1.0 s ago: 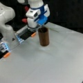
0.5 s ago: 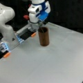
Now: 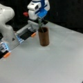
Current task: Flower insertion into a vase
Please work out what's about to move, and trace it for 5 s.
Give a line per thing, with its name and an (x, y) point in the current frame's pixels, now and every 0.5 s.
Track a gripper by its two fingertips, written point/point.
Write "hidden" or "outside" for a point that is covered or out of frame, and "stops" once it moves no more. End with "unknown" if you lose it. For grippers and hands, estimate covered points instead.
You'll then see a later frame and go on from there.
red tulip with green stem: (39, 19) (36, 18) (31, 19) (27, 18) (25, 17) (25, 15) (26, 14) (28, 13) (29, 13) (32, 15) (34, 17)
gripper: (41, 20)/(41, 20) (38, 19)/(39, 19) (32, 20)/(32, 20) (28, 20)/(28, 19) (26, 19)/(27, 19) (28, 17)/(28, 17) (30, 17)/(30, 17) (30, 18)/(30, 18) (31, 16)/(31, 16) (33, 17)/(34, 17) (36, 19)/(37, 19)

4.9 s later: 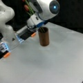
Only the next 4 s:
red tulip with green stem: (34, 17) (36, 20) (38, 23) (39, 26) (39, 28) (38, 29) (37, 29) (36, 30) (36, 30)
gripper: (36, 18)/(36, 18) (39, 22)/(39, 21) (40, 25)/(40, 24) (38, 26)/(42, 24) (37, 26)/(45, 21) (33, 27)/(41, 22) (30, 32)/(40, 27) (37, 38)/(47, 32) (45, 48)/(54, 40)

